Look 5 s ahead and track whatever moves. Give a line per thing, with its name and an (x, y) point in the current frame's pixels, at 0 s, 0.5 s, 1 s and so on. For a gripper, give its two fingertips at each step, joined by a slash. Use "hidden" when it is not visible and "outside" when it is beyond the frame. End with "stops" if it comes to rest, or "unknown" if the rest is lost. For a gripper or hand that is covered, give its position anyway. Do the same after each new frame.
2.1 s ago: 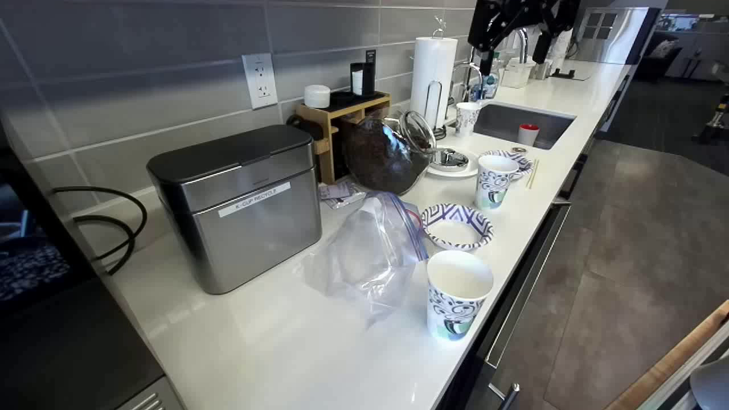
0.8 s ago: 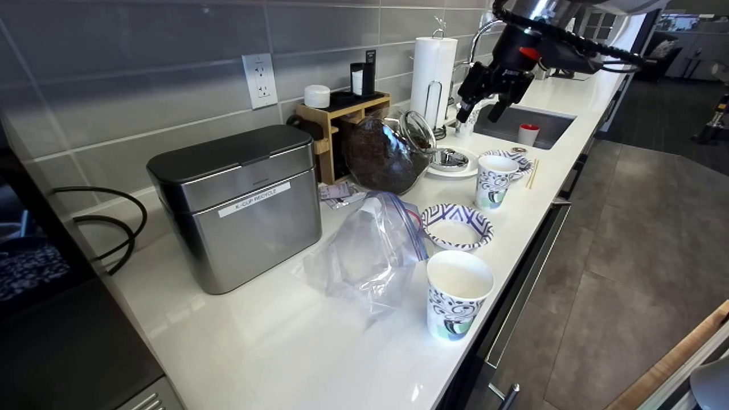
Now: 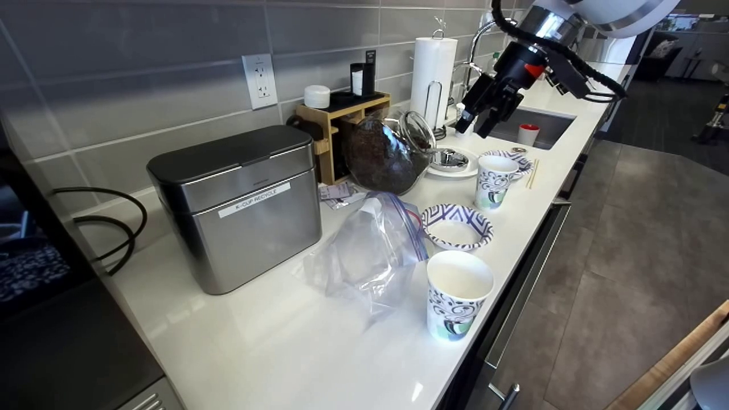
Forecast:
gripper: (479, 136)/(459, 132) (490, 141)/(480, 129) (495, 144)/(490, 129) (479, 149)/(475, 137) (464, 154)/(462, 139) (448, 160)/(443, 142) (443, 159)/(438, 142) (445, 158)/(439, 140) (441, 157)/(435, 144) (438, 156)/(435, 150) (436, 153)/(435, 152)

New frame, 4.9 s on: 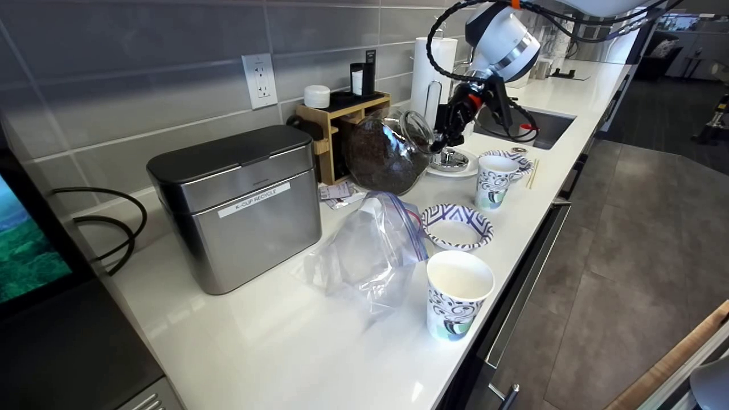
metal scoop: (415, 148) (414, 148) (416, 148) (414, 150) (407, 151) (407, 148) (417, 142) (441, 137) (465, 132) (486, 130) (501, 134)
gripper: (436, 154)/(436, 153) (436, 151)/(435, 150) (444, 148)/(443, 147) (439, 151)/(439, 150) (432, 151)/(431, 150) (431, 147)/(431, 147) (438, 141)/(438, 140) (458, 130)/(458, 130) (488, 129)/(488, 128) (517, 133)/(517, 132) (534, 138)/(534, 137)

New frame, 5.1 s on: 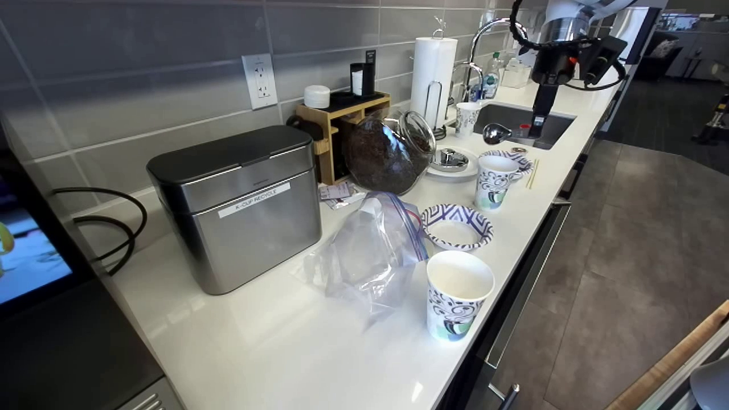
metal scoop: (505, 136) (508, 140) (510, 141) (510, 140) (515, 140) (520, 139) (518, 139) (514, 140) stops
gripper: (535, 139)/(535, 139) (537, 144)/(537, 144) (539, 145)/(540, 145) (537, 144)/(537, 144) (548, 142)/(548, 143) (550, 141)/(550, 141) (549, 141)/(549, 142) (543, 140)/(543, 140) stops

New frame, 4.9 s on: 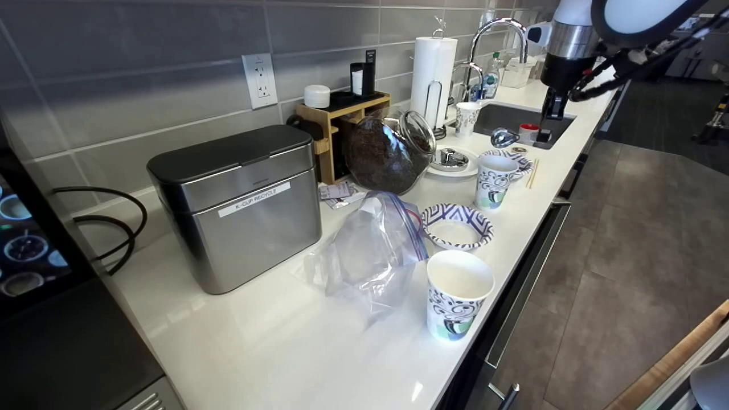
metal scoop: (513, 138) (496, 126) (469, 117) (461, 119) (451, 126) (440, 133) (429, 137) (418, 142) stops
gripper: (541, 139)/(541, 140) (520, 134)/(520, 135) (493, 131)/(493, 131) (487, 132)/(487, 132) (475, 137)/(475, 136) (460, 143)/(460, 142) (449, 146)/(449, 145) (440, 150)/(439, 149) (435, 154)/(435, 153) (435, 154)/(435, 153) (438, 156)/(433, 143)

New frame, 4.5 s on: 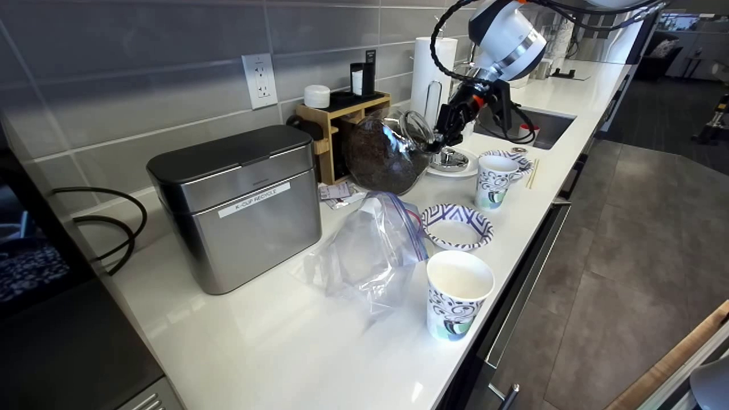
gripper: (435, 154)/(435, 153) (439, 156)/(433, 142) (450, 158)/(439, 137) (471, 149)/(462, 133) (495, 146)/(491, 138) (505, 153)/(502, 148) (512, 155)/(505, 151) (524, 158)/(505, 152) (518, 163)/(490, 155) (509, 166)/(479, 155) (507, 184)/(475, 175)

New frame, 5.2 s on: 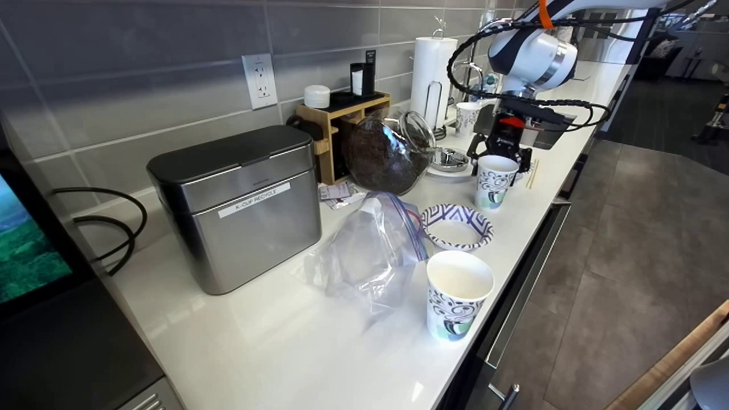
patterned paper cup: (494, 181) (494, 182) (494, 182) (494, 183) (493, 183) (492, 183) (489, 182) (492, 170) (495, 157) (493, 146) (486, 145)
gripper: (509, 187)/(476, 177) (511, 192)/(477, 182) (508, 198)/(474, 189) (504, 201)/(470, 191) (503, 202)/(468, 192) (502, 203)/(468, 193) (495, 202)/(472, 195) (493, 192)/(470, 185) (499, 177)/(475, 172) (497, 166)/(472, 161) (489, 164)/(464, 158)

